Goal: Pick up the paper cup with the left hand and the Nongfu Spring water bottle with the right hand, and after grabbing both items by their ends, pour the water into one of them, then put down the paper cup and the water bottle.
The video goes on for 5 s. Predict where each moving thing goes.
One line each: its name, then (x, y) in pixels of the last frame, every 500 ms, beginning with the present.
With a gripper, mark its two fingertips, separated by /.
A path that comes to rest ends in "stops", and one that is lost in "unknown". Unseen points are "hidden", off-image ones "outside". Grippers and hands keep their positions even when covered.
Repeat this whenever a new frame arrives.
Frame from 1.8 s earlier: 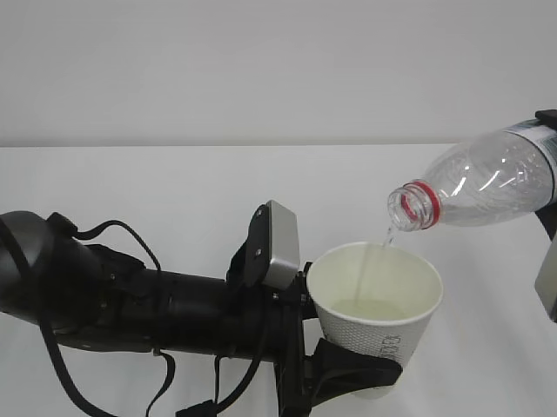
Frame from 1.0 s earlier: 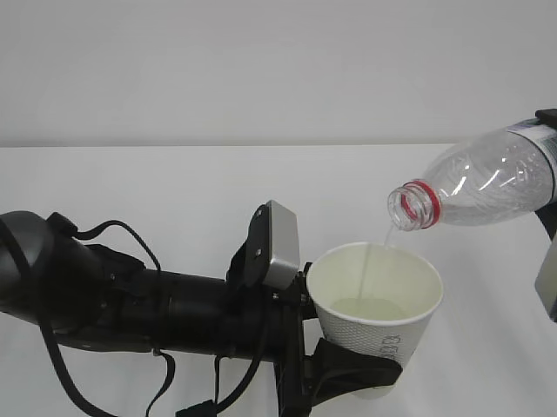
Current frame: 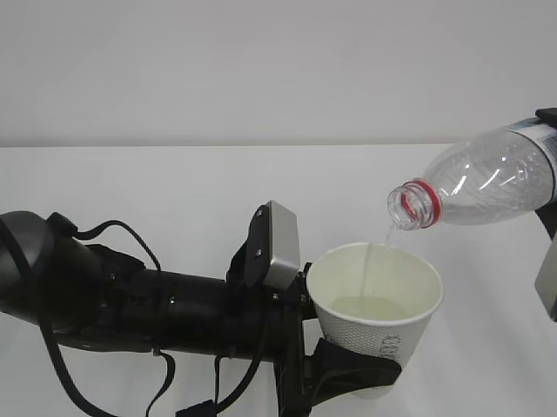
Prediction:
robot's right gripper: (524, 174)/(544, 118) (524, 174)/(544, 118) (524, 174)/(543, 118) (525, 174)/(543, 118) (527, 173)/(546, 117) (527, 173)/(546, 117) (528, 172)/(547, 116) (529, 164)/(550, 108) stops

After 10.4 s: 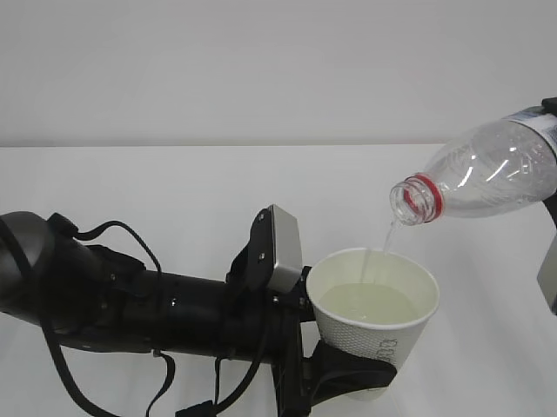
white paper cup: (371, 321) (370, 317) (370, 314) (369, 310) (369, 309) (369, 309) (369, 308) (369, 304) (368, 297) (363, 279) (353, 265)
clear water bottle with red label: (527, 157) (531, 153) (535, 148) (540, 143) (547, 134) (554, 113) (555, 93) (555, 98) (555, 104) (555, 115) (536, 125)
robot's left gripper: (371, 318)/(388, 370) (371, 318)/(388, 370) (370, 313)/(388, 363) (369, 308)/(388, 356) (369, 307)/(388, 355) (368, 308)/(387, 356) (368, 308)/(387, 356) (369, 307)/(388, 355) (371, 295)/(392, 341) (365, 277)/(389, 316) (359, 267)/(385, 304)
robot's right gripper: (530, 161)/(549, 108) (532, 160)/(552, 107) (532, 160)/(554, 107) (538, 157)/outside (539, 155)/outside (540, 141)/outside (547, 122)/outside outside (548, 120)/outside (534, 130)/outside (502, 158)/(548, 148)

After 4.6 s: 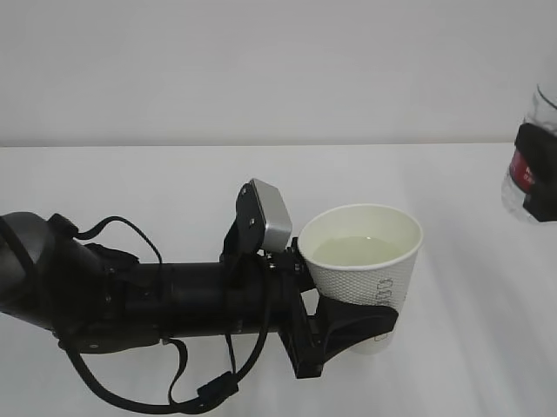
white paper cup: (362, 275) (351, 262) (338, 255) (328, 251) (329, 253) (325, 250) stops
clear water bottle with red label: (555, 118) (532, 128) (518, 153) (500, 170) (470, 168) (453, 163) (448, 165) (443, 167) (442, 170) stops
robot's left gripper: (364, 275)/(389, 315) (353, 262)/(379, 297) (334, 247)/(359, 277) (331, 254)/(356, 285) (331, 255)/(355, 285) (327, 252)/(350, 282) (323, 249)/(346, 279) (324, 251)/(347, 281) stops
robot's right gripper: (526, 137)/outside (499, 158)/(544, 151) (482, 170)/(524, 167) (462, 209)/(501, 207) (438, 194)/(474, 191) (423, 188)/(457, 186) (417, 190)/(451, 188) (409, 192)/(451, 188) (408, 191)/(451, 189) (402, 193)/(444, 190) (402, 194)/(444, 191)

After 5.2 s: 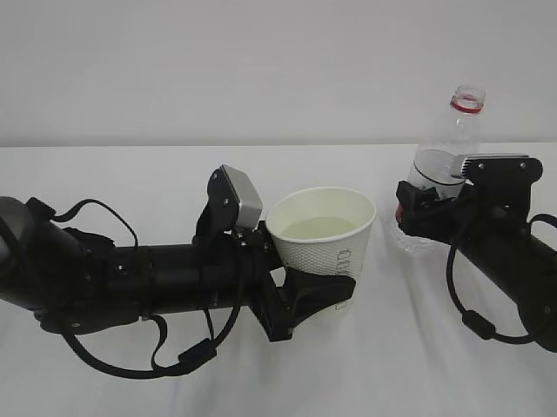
white paper cup: (322, 251) (322, 251) (322, 251) (322, 251) (322, 251) (322, 251) (310, 233) (276, 201) (248, 183) (221, 178) (195, 176)
clear water bottle with red label: (439, 172) (433, 172) (429, 173) stops
robot's left gripper: (325, 254)/(348, 284) (325, 254)/(348, 284) (325, 254)/(348, 285) (325, 254)/(348, 285) (325, 254)/(348, 285) (325, 254)/(348, 285) (316, 240)/(341, 266) (278, 208)/(304, 225) (255, 192)/(280, 206) (219, 177)/(245, 189) (195, 174)/(221, 183)
robot's right gripper: (402, 194)/(444, 191) (393, 195)/(440, 191) (393, 202)/(441, 197) (404, 208)/(454, 203) (430, 231)/(484, 225) (446, 226)/(499, 217) (458, 210)/(508, 203) (467, 206)/(518, 201) stops

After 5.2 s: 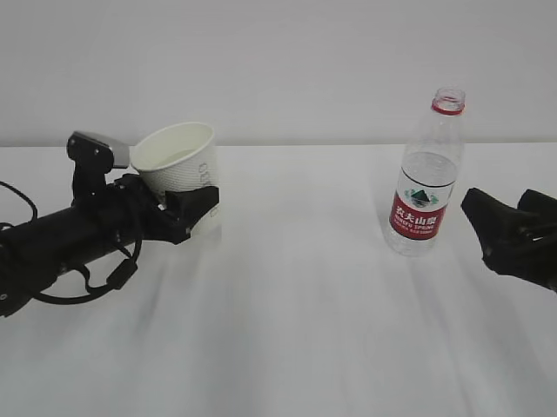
white paper cup: (183, 175) (153, 192) (122, 182) (103, 178) (103, 174) (93, 168) (84, 162) (85, 167) (85, 180) (85, 185) (85, 188)
robot's left gripper: (186, 184)/(213, 193) (153, 204)/(183, 210) (118, 195)/(152, 197) (97, 193)/(133, 192) (96, 187)/(132, 185) (95, 187)/(130, 184) (82, 178)/(117, 175) (84, 178)/(119, 176) (81, 196)/(116, 194) (79, 198)/(117, 196) (76, 198)/(121, 196)

